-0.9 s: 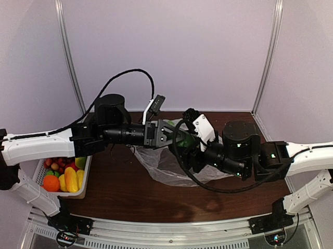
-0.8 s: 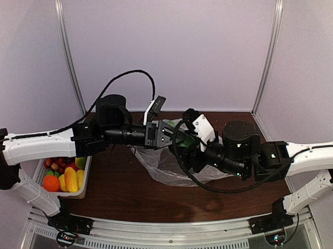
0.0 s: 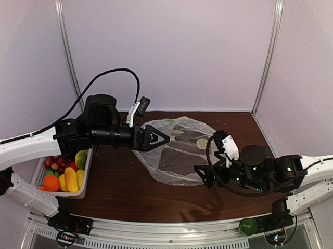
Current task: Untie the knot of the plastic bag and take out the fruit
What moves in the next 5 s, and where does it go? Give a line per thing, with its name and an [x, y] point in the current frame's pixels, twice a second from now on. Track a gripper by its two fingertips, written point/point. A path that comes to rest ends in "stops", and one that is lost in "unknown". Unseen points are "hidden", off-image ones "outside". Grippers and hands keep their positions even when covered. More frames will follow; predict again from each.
green avocado: [248, 226] hidden [236, 207] [235, 207] [234, 207] [234, 207] [234, 207] [233, 208] [232, 208] [228, 204] [207, 177]
translucent plastic bag: [178, 151] [188, 155] [195, 159] [196, 160] [193, 160] [189, 159] [179, 152] [165, 135] stops
robot's left gripper: [157, 138]/[168, 139] [139, 141]/[153, 142] [142, 144]/[155, 145] [157, 155]/[166, 160] [155, 145]/[162, 152] [153, 152]/[155, 154] [137, 133]/[137, 133] [127, 132]/[127, 132] [116, 128]/[130, 128] [118, 136]/[130, 138] [147, 148]/[157, 151]
robot's right gripper: [194, 168]/[214, 155] [211, 196]/[229, 183] [215, 208]/[232, 193] [208, 201]/[225, 185] [206, 196]/[225, 181] [209, 195]/[226, 178] [212, 198]/[227, 181] [219, 198]/[237, 184] [223, 210]/[242, 202] [221, 208]/[234, 203] [196, 175]/[207, 168]

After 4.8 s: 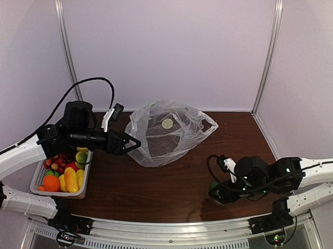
green avocado: [217, 191] [193, 160] [182, 151] [174, 149] [148, 135] [110, 124] [71, 146] [60, 155] [58, 160] [58, 167] [58, 168]
robot's left gripper: [129, 141]/[140, 144] [162, 152]/[171, 153] [173, 150]/[181, 148] [181, 154]/[185, 153] [172, 146]/[178, 145] [106, 118]/[113, 115] [68, 149]/[76, 142] [53, 156]/[61, 147] [50, 161]/[63, 149] [47, 158]/[61, 145] [50, 143]/[67, 134]
robot's right gripper: [210, 194]/[221, 188] [181, 160]/[192, 150] [171, 159]/[182, 147] [167, 161]/[179, 147] [176, 155]/[194, 136] [197, 148]/[217, 136] [215, 141]/[235, 136] [219, 142]/[239, 137] [219, 142]/[239, 137] [220, 142]/[239, 137] [221, 143]/[240, 140]

